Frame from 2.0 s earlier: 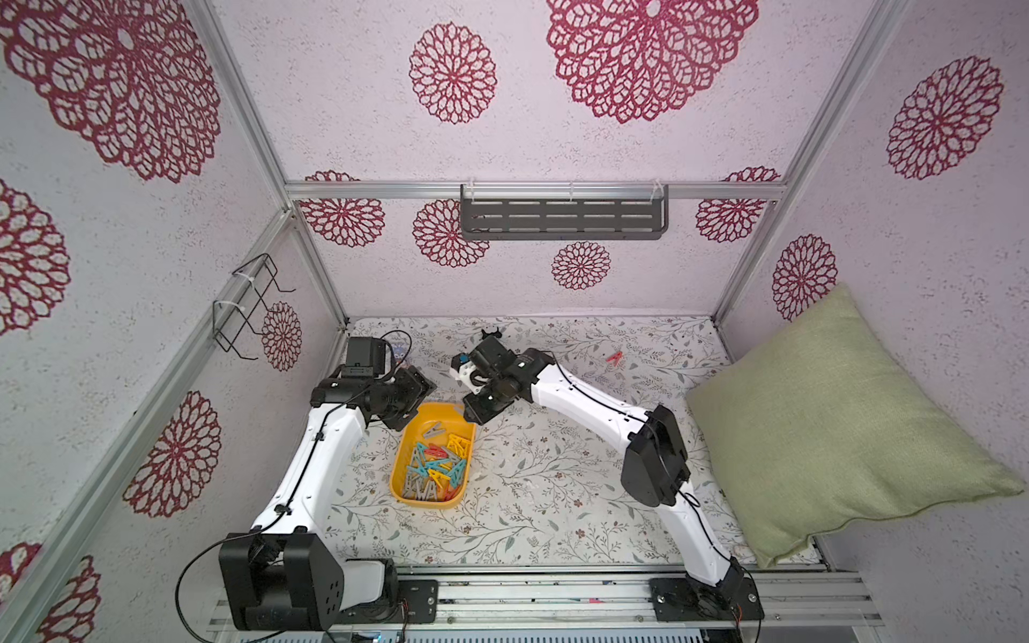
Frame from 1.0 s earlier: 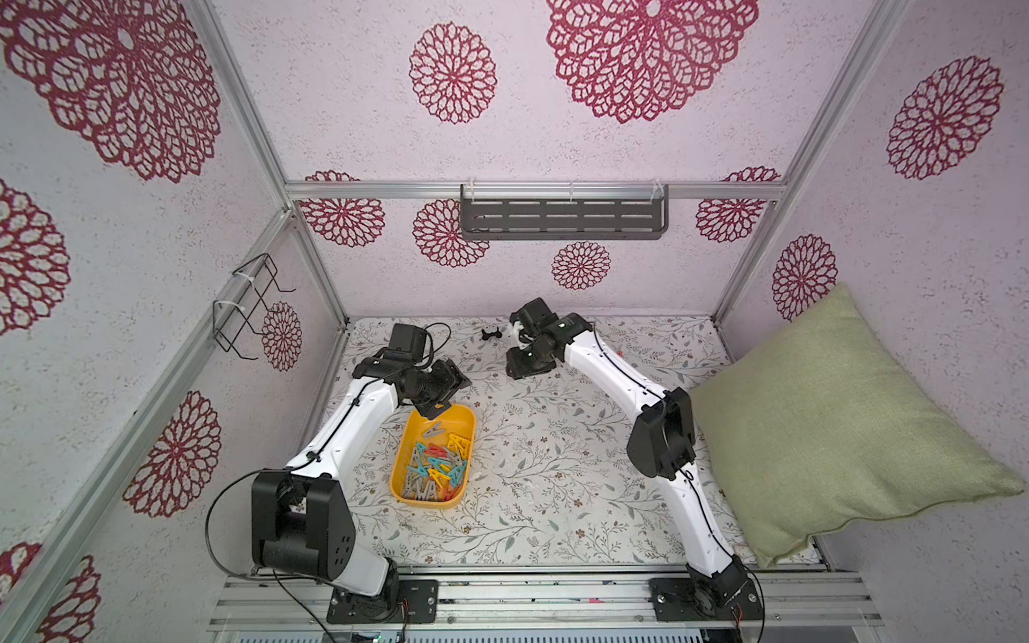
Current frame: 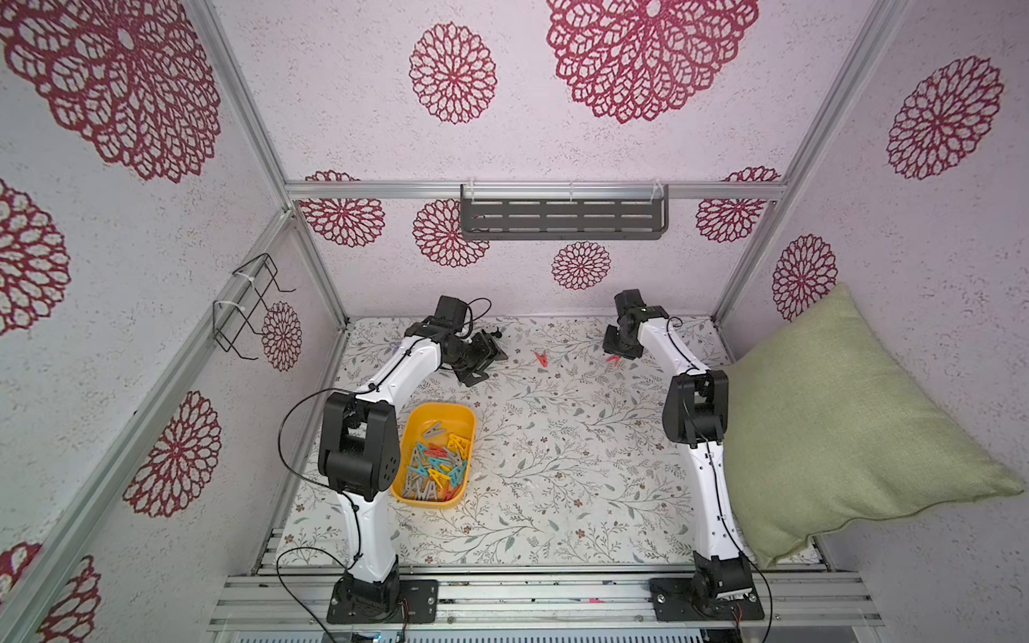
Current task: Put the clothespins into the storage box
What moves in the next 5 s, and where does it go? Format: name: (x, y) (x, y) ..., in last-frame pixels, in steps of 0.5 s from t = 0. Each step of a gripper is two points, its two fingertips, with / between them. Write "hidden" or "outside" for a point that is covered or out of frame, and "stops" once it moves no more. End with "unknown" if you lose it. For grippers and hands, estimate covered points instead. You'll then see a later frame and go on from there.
red clothespin: (614, 357) (614, 357) (614, 357) hidden hidden hidden (498, 381) (455, 416) (441, 452) stops
robot's left gripper: (488, 376)/(507, 357) (487, 380)/(506, 360) (486, 379)/(505, 360) (486, 380)/(505, 360) (486, 386)/(505, 366) (484, 381)/(503, 361) (454, 385)/(473, 363) (399, 420)/(417, 393) (402, 424)/(420, 396) (450, 408)/(469, 385) (465, 395)/(484, 372)
robot's right gripper: (609, 349)/(621, 352) (611, 352)/(620, 354) (615, 355)/(622, 357) (615, 356)/(623, 358) (617, 359)/(623, 361) (618, 359)/(620, 359) (555, 365)/(557, 365) (463, 423)/(465, 422) (443, 416)/(459, 407) (510, 348)/(531, 345) (535, 362)/(557, 359)

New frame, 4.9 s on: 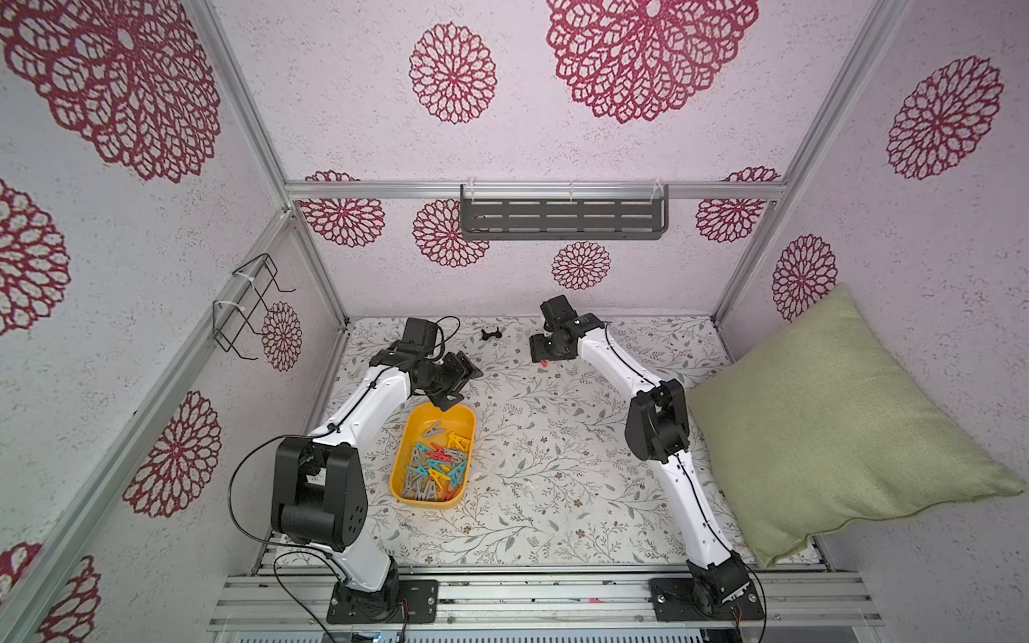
red clothespin: (542, 358) hidden hidden (516, 346) (450, 402) (428, 435) stops
robot's left gripper: (463, 397)/(482, 374) (466, 392)/(485, 369) (467, 396)/(486, 373) (460, 391)/(480, 368) (414, 405)/(432, 378) (388, 436)/(406, 405) (371, 420)/(393, 389) (307, 360)/(350, 331) (308, 397)/(353, 373) (312, 440)/(355, 416) (330, 425)/(370, 405)
robot's right gripper: (532, 354)/(554, 352) (539, 363)/(556, 360) (544, 358)/(549, 357) (531, 355)/(536, 355) (441, 401)/(446, 398) (431, 437)/(440, 430) (433, 420)/(456, 404) (536, 331)/(582, 321) (654, 366)/(702, 373) (667, 411)/(710, 421) (663, 406)/(705, 413)

